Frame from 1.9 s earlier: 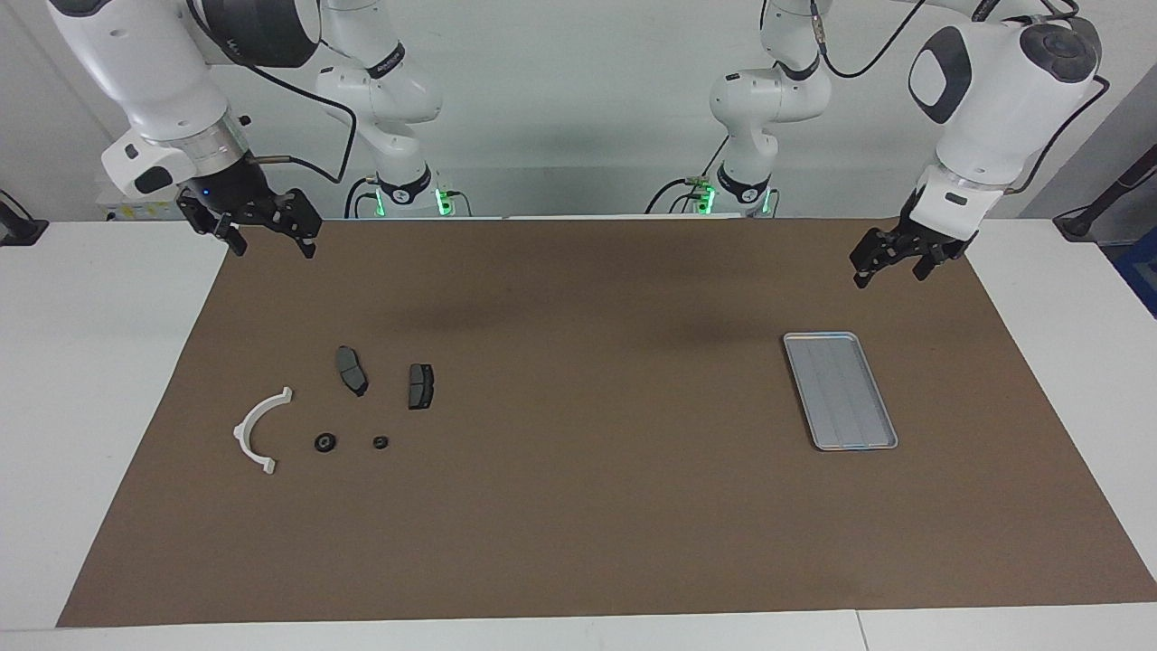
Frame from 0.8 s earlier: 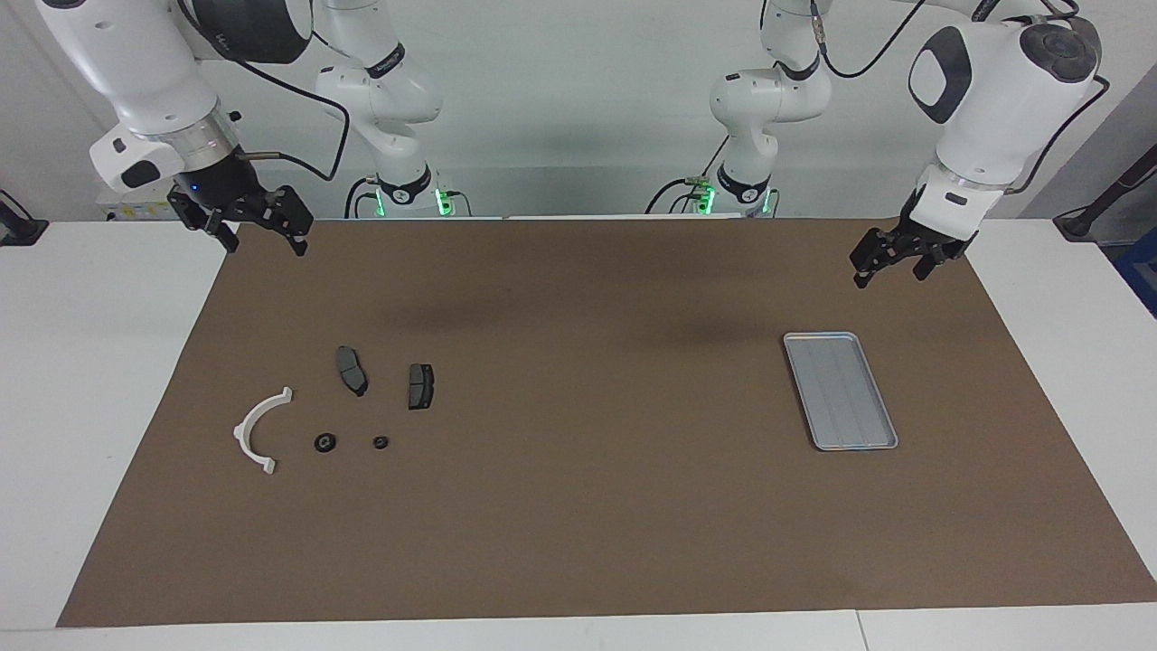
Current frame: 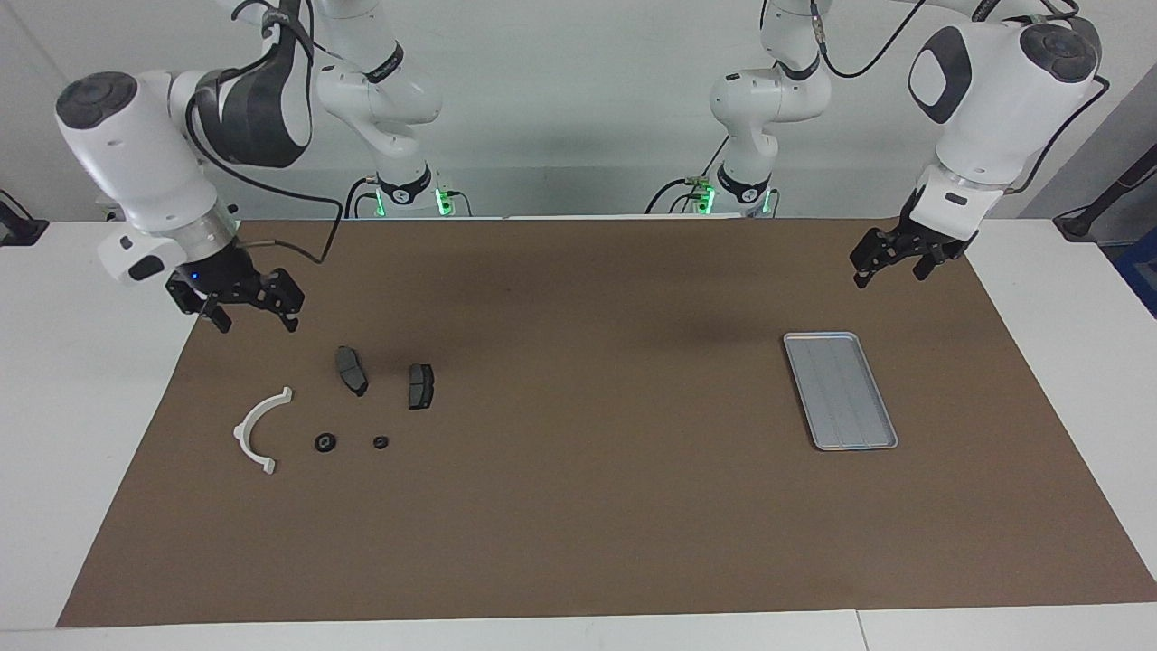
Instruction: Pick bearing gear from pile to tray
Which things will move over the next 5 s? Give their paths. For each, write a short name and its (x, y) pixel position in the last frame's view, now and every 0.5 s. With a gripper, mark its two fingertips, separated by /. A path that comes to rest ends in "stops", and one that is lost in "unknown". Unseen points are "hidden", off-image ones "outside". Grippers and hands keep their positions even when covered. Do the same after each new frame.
larger black bearing gear: (325, 441) (325, 441) (325, 441) (325, 441) (325, 441) (357, 419) (491, 381) (582, 380) stops
robot's left gripper: (864, 283)/(918, 275) (864, 283)/(918, 275) (864, 283)/(918, 275) (865, 283)/(920, 275) (864, 283)/(919, 275) (863, 283)/(918, 275) (863, 283)/(918, 275) (858, 288)/(911, 279) (808, 304)/(858, 294) (783, 316)/(831, 303) (702, 333)/(748, 317)
robot's right gripper: (229, 327)/(291, 326) (254, 419)/(310, 417) (283, 446)/(337, 443) (292, 452)/(344, 448) (306, 448)/(342, 445) (327, 431)/(348, 431) (497, 372)/(519, 377) (574, 384)/(593, 389) (572, 393)/(589, 398) (563, 393)/(595, 401) (420, 433)/(475, 435)

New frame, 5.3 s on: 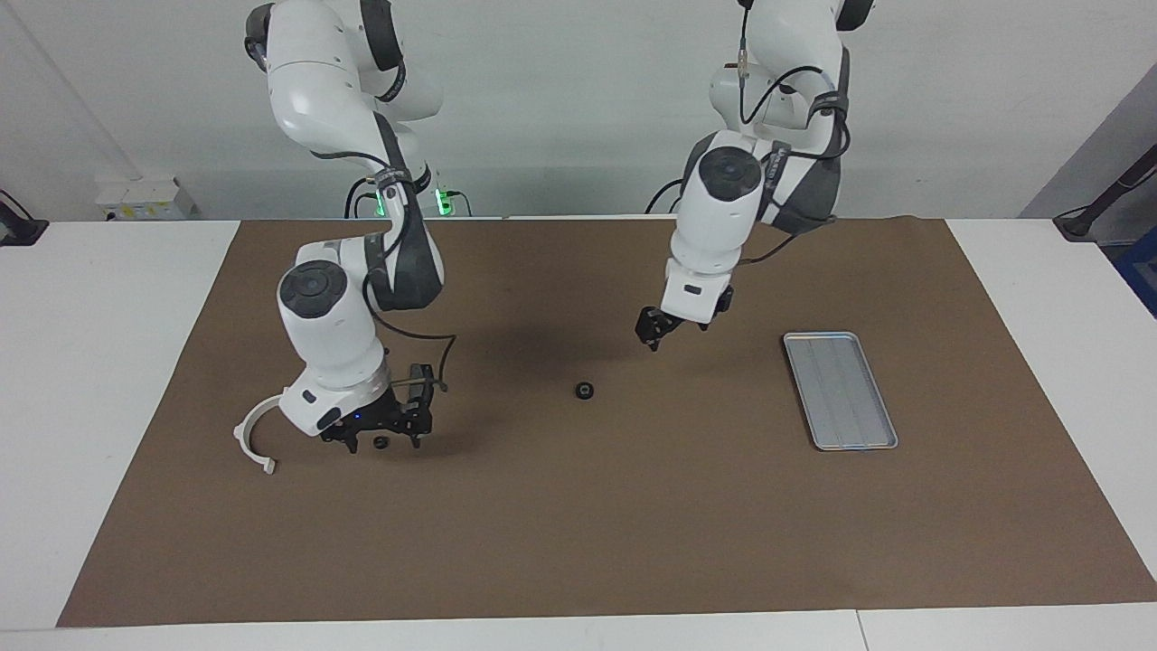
larger black bearing gear: (584, 389) (584, 389) (584, 389) (584, 389) hidden (674, 373) (778, 361) (810, 364) (830, 368) stops
smaller black bearing gear: (380, 441) (380, 441) (380, 441) (380, 441) (364, 436) (389, 405) (534, 342) (572, 346) (595, 357) (587, 376) (583, 380)
robot's left gripper: (645, 351)/(691, 331) (573, 393)/(615, 371) (560, 401)/(601, 380) (566, 401)/(597, 384) (576, 397)/(591, 389) (654, 383)/(670, 375) (781, 363)/(798, 358) (817, 371)/(833, 368) stops
robot's right gripper: (351, 449)/(409, 444) (353, 448)/(407, 439) (353, 442)/(405, 433) (368, 444)/(396, 439) (357, 437)/(372, 435) (368, 406)/(384, 406) (535, 337)/(549, 340) (592, 337)/(605, 340) (588, 357)/(600, 360) (578, 377)/(590, 379) (575, 379)/(587, 381)

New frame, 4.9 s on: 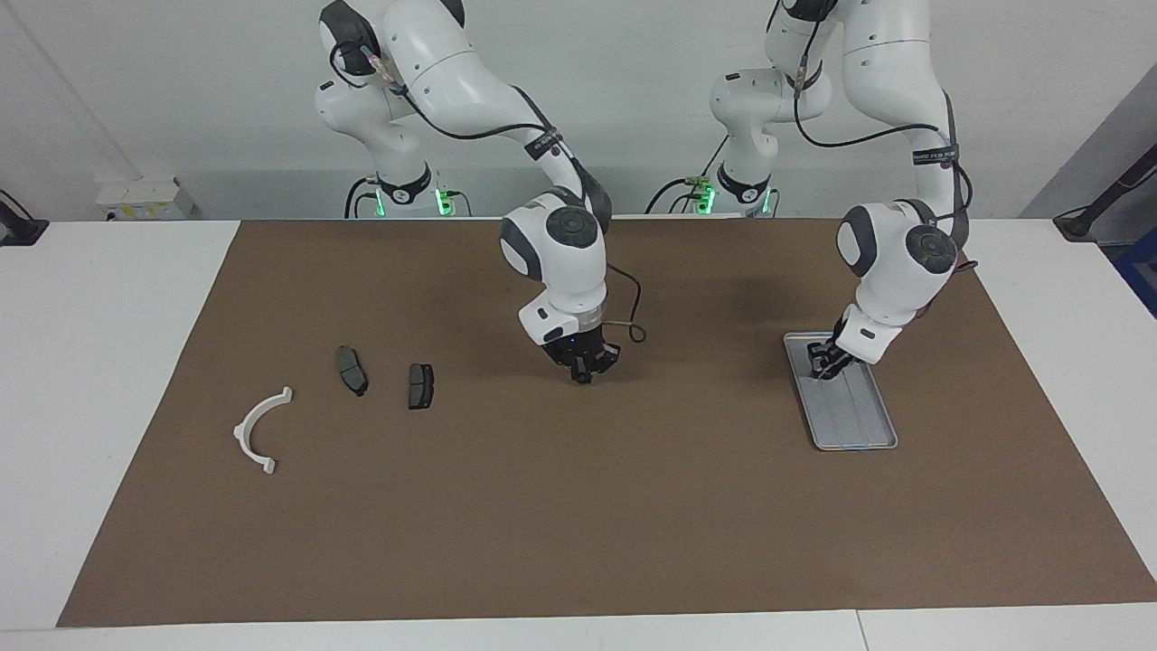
smaller black bearing gear: (584, 380) (580, 383) (580, 383) (580, 383) (580, 383) (580, 383) (593, 383) (608, 382) (623, 382) (744, 382) (837, 392)
robot's left gripper: (818, 375)/(834, 373) (815, 375)/(842, 371) (763, 369)/(796, 360) (634, 374)/(670, 358) (566, 386)/(601, 370) (565, 388)/(597, 373) (567, 390)/(589, 380) (575, 389)/(586, 384) (621, 387)/(631, 381) (770, 379)/(781, 375) (842, 397)/(853, 393)
robot's right gripper: (576, 378)/(588, 381) (563, 378)/(593, 384) (503, 393)/(547, 396) (298, 436)/(359, 421) (167, 374)/(237, 359) (192, 292)/(259, 288) (217, 263)/(280, 261) (233, 248)/(294, 247) (227, 241)/(289, 241) (230, 235)/(293, 235) (218, 235)/(280, 236)

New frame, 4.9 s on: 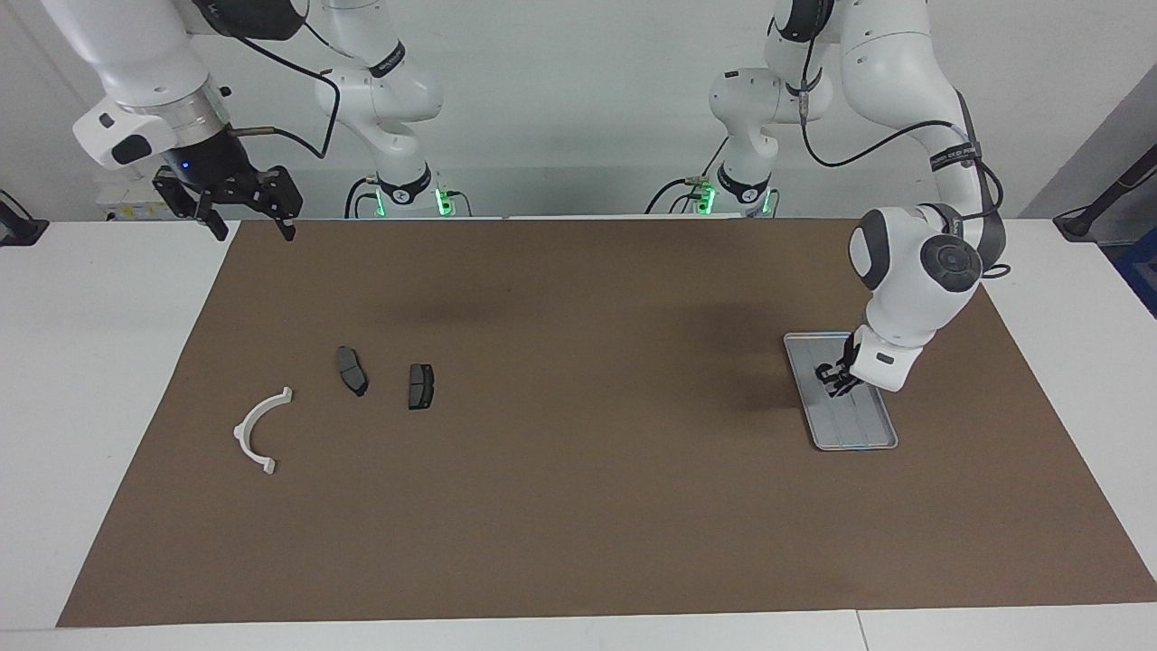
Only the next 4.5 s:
robot's left gripper: (835, 394)/(846, 391) (849, 404)/(860, 400) (842, 411)/(853, 407) (840, 413)/(851, 409) (837, 409)/(871, 397) (872, 333)/(920, 318) (881, 275)/(933, 260) (889, 255)/(942, 246) (884, 249)/(937, 241) (876, 256)/(931, 248)

